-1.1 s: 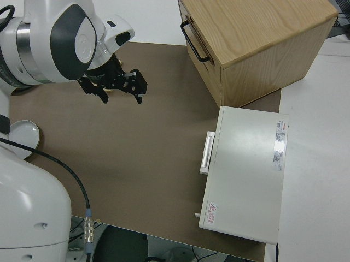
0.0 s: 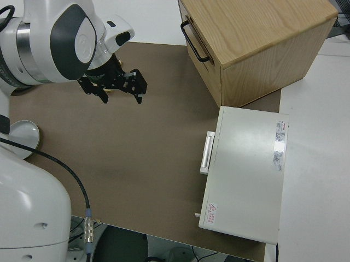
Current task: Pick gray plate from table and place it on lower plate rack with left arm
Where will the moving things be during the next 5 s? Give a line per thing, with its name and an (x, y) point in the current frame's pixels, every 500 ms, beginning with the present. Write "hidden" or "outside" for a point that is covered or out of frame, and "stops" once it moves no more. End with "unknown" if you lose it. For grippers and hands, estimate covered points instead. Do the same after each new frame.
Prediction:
gray plate: (21, 140) (21, 140) (22, 139) (22, 136) (14, 126) hidden hidden hidden hidden hidden hidden

